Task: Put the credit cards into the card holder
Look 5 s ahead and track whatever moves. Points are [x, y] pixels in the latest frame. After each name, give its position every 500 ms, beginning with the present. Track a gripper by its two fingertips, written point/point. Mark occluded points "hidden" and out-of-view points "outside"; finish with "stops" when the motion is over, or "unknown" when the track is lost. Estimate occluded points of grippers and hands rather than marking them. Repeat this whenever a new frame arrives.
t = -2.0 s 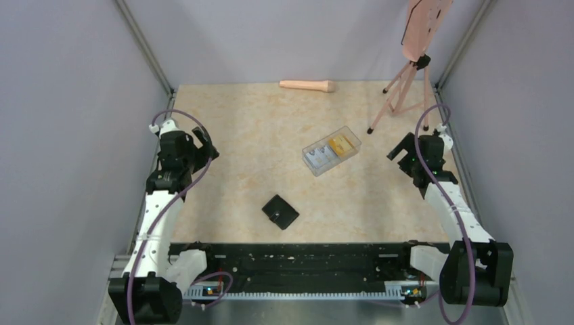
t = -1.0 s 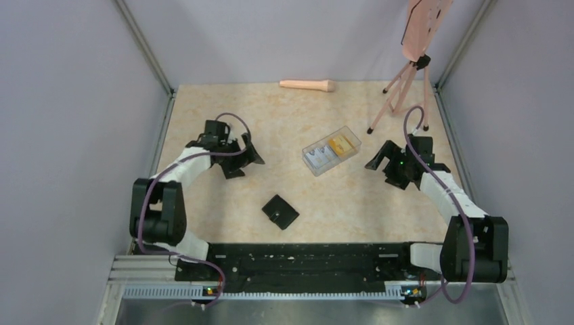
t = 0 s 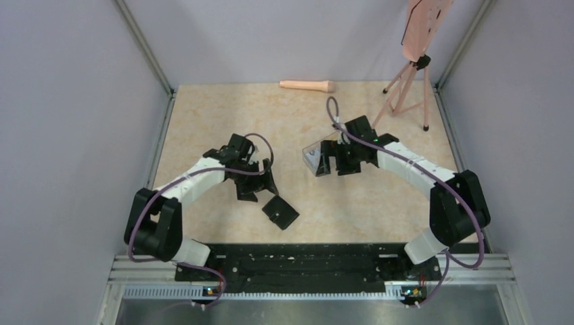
black card holder: [281, 212] [281, 212] [281, 212] [281, 211] [279, 207] [278, 203] [280, 177] [287, 171] stops
robot's left gripper: [258, 200]/[277, 193] [260, 225]/[276, 215] [269, 223]/[278, 214] [272, 218]/[277, 212] [270, 212]/[276, 207] [269, 210]/[276, 203] [258, 172]/[271, 166] [265, 173]/[281, 170] [272, 175]/[287, 172] [274, 172]/[287, 169] [279, 170]/[284, 169]
robot's right gripper: [317, 174]/[338, 173] [290, 199]/[304, 194] [278, 205]/[289, 202] [277, 201]/[280, 202] [275, 198]/[278, 199] [276, 198]/[277, 198] [280, 172]/[280, 172] [288, 165]/[288, 165] stops

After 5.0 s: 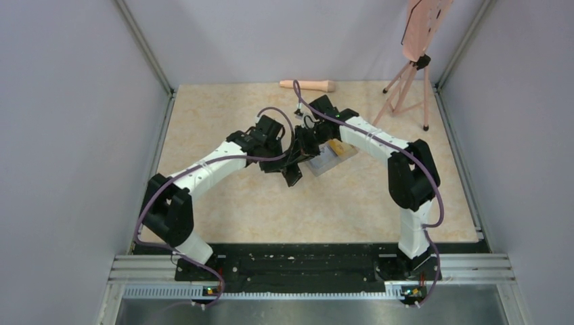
black card holder: [291, 170] [288, 171] [289, 174] [290, 175] [290, 174] [289, 174] [276, 157] [276, 156] [282, 155] stops
robot's left gripper: [279, 170]/[284, 169] [261, 185]/[265, 184] [263, 174]/[275, 166] [273, 182]/[282, 177] [275, 186]/[279, 184] [278, 183]/[278, 183] [271, 147]/[271, 147] [264, 131]/[264, 131] [271, 136]/[271, 136] [279, 135]/[279, 135] [272, 130]/[286, 133]
robot's right gripper: [289, 164]/[290, 164] [289, 167]/[290, 167] [290, 169]/[291, 169] [291, 170]/[291, 170] [290, 170]/[291, 170] [290, 169]/[290, 169] [291, 144]/[309, 144] [298, 132]/[314, 126] [283, 142]/[295, 135] [284, 148]/[292, 143] [291, 145]/[291, 145]

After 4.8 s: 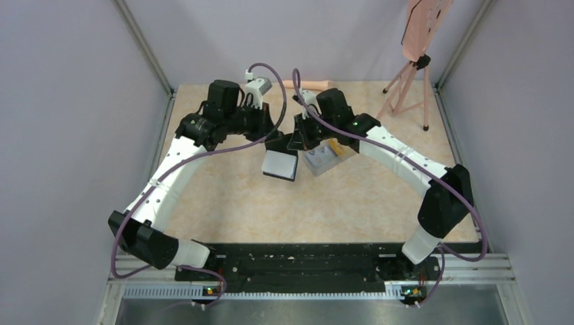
black card holder: [281, 157] [289, 152] [298, 147] [301, 147] [301, 149] [300, 152] [299, 153] [302, 158] [300, 160] [297, 159] [294, 159]
robot's left gripper: [280, 135]/[280, 135] [249, 132]/[268, 128] [258, 163]/[273, 154] [269, 174]/[286, 167] [267, 172]/[283, 165] [274, 160]/[284, 155] [272, 156]/[285, 152] [273, 154]/[285, 150] [277, 154]/[289, 150] [288, 151]/[294, 148] [291, 149]/[291, 149]
robot's right gripper: [289, 146]/[290, 146] [307, 139]/[307, 139] [308, 140]/[308, 140] [306, 142]/[306, 142] [306, 144]/[306, 144] [307, 147]/[307, 147] [308, 149]/[308, 149] [308, 153]/[308, 153] [306, 154]/[306, 154] [304, 153]/[304, 153] [303, 150]/[303, 150]

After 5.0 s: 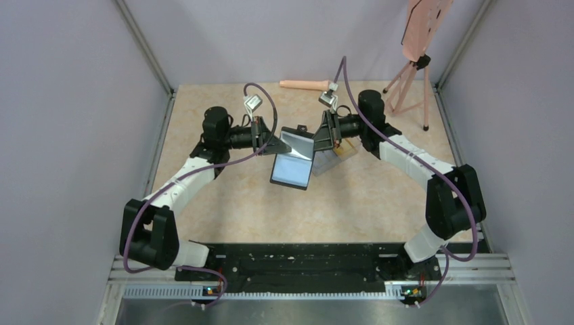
black card holder: [293, 159] [289, 161] [294, 171] [300, 176] [320, 174] [342, 186] [351, 194] stops
robot's left gripper: [291, 148]/[291, 148] [285, 153]/[285, 153] [297, 170]/[297, 170] [299, 167]/[300, 167] [290, 157]/[303, 156] [287, 153]/[302, 151] [290, 152]/[305, 149] [288, 156]/[305, 150] [295, 162]/[310, 155] [302, 167]/[312, 163] [307, 163]/[308, 163]
robot's right gripper: [303, 149]/[303, 149] [322, 143]/[327, 147] [303, 162]/[309, 161] [303, 170]/[303, 170] [317, 171]/[317, 171] [345, 184]/[345, 184] [359, 190]/[363, 194] [367, 187]/[383, 198] [369, 175]/[385, 185] [365, 167]/[379, 176] [362, 166]/[376, 175]

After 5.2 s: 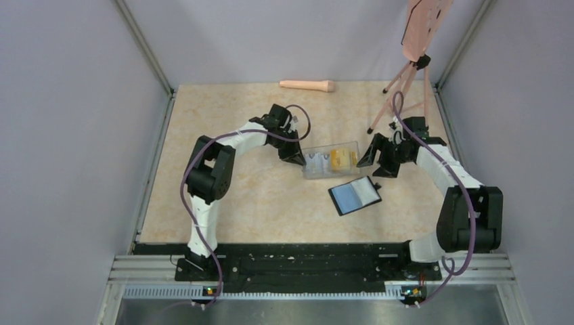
clear plastic card tray: [331, 160] [304, 172] [293, 176] [285, 177] stops
yellow credit card: [340, 160] [314, 172] [302, 176] [295, 177] [292, 178] [292, 178] [292, 178] [295, 178] stops
robot's left gripper: [304, 163]/[304, 163] [277, 172]/[278, 171] [255, 166]/[271, 165] [269, 173]/[282, 170] [281, 181]/[294, 179] [292, 184]/[305, 182] [287, 183]/[302, 182] [294, 181]/[305, 180] [291, 180]/[303, 180] stops
robot's right gripper: [358, 165]/[373, 174] [339, 164]/[353, 170] [317, 170]/[327, 174] [303, 172]/[311, 175] stops

